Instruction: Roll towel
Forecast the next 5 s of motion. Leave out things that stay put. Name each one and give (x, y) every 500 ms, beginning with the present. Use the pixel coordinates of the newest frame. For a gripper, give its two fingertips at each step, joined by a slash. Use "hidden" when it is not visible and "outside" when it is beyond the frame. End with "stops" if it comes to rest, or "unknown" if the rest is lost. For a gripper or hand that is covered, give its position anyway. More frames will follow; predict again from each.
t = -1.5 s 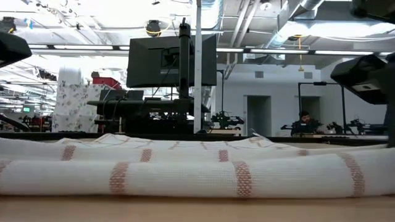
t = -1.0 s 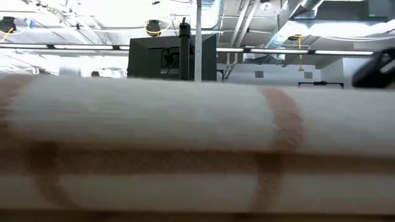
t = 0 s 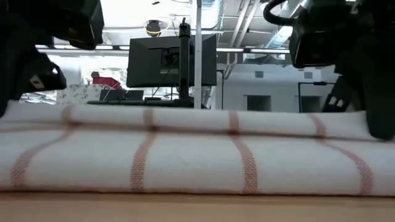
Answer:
white towel with red checks: (197, 150) (197, 150) (197, 150) (197, 152) (197, 160) stops
robot's left gripper: outside (25, 121)/(17, 116) (48, 79)/(37, 67) (5, 108)/outside (23, 129)/(9, 128) (130, 8)/outside outside outside (8, 92)/outside (28, 94)/outside (32, 149)/outside
robot's right gripper: outside (354, 144)/(348, 151) (340, 79)/(329, 100) (316, 117)/(301, 129) (333, 137)/(317, 145) outside outside/(375, 22) outside/(363, 106) outside/(362, 106) outside/(347, 107) outside/(356, 109)

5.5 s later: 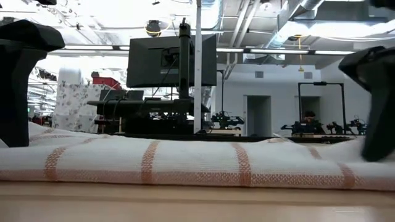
white towel with red checks: (199, 160) (200, 160) (200, 161) (197, 178) (197, 115) (197, 133) (197, 151) (197, 155) stops
robot's left gripper: (40, 151)/outside (45, 150)/outside (30, 165)/(28, 166) outside outside (16, 62)/(16, 62) (72, 146)/(72, 146) (84, 142)/(80, 141) (103, 97)/(95, 93) (145, 72)/(147, 55) (72, 96)/(67, 84)
robot's right gripper: outside/(367, 156) outside/(351, 164) outside/(393, 201) outside outside outside outside outside outside (377, 27)/(345, 59) outside/(366, 130)

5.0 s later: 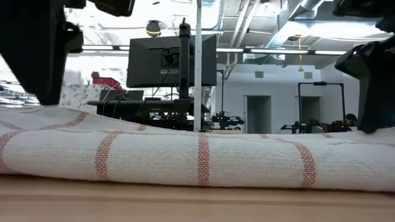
robot's left gripper: (72, 96)/(67, 84) (63, 144)/(62, 142) (125, 68)/(130, 47) outside outside outside (69, 104)/outside (92, 129)/(53, 159) (89, 134)/(45, 164) (88, 134)/(44, 166) (101, 133)/(66, 162)
robot's right gripper: outside/(366, 130) outside/(371, 130) outside/(349, 32) outside outside outside outside outside outside outside/(387, 159) outside/(360, 157)

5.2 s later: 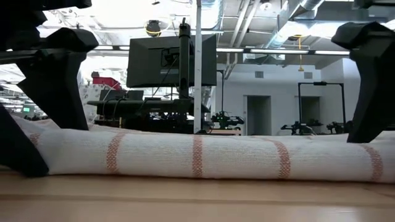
white towel with red checks: (197, 155) (197, 155) (197, 130) (197, 106) (197, 101) (199, 128) (201, 148) (201, 150) (197, 141) (197, 139) (207, 149)
robot's left gripper: (100, 134)/(70, 160) (38, 176)/(37, 176) outside outside outside outside (59, 121)/(57, 120) (91, 119)/(84, 114) (107, 90)/(101, 86) (70, 33)/(48, 9) (47, 143)/(27, 135)
robot's right gripper: outside/(354, 162) outside outside outside outside outside outside outside outside outside outside

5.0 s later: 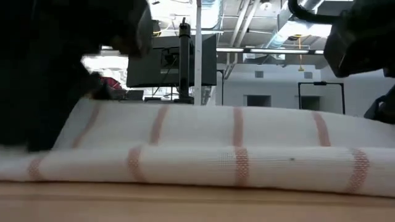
white towel with red checks: (207, 149) (207, 148) (207, 146) (207, 146) (207, 146) (207, 146) (209, 147) (212, 148) (213, 150) (204, 109) (206, 116)
robot's left gripper: (47, 143)/(27, 135) (83, 35)/(71, 7) outside outside (45, 53)/outside (63, 109)/(18, 132) (93, 152)/(66, 183) (122, 152)/(104, 183) (78, 193)/(77, 193) outside outside

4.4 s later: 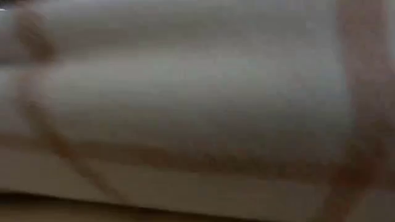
white towel with red checks: (204, 108) (205, 115) (207, 131) (209, 162) (219, 160) (218, 155) (237, 152) (252, 146) (253, 141) stops
robot's left gripper: outside outside (148, 78)/(148, 78) (158, 127)/(157, 119) (159, 133)/(158, 119) (192, 24)/outside (164, 124)/(160, 101) (151, 150)/(150, 147) (156, 113)/(156, 108) (164, 19)/(164, 18) (133, 5)/(133, 5)
robot's right gripper: outside outside outside outside outside outside outside outside (394, 114)/(381, 128) outside/(367, 1) outside

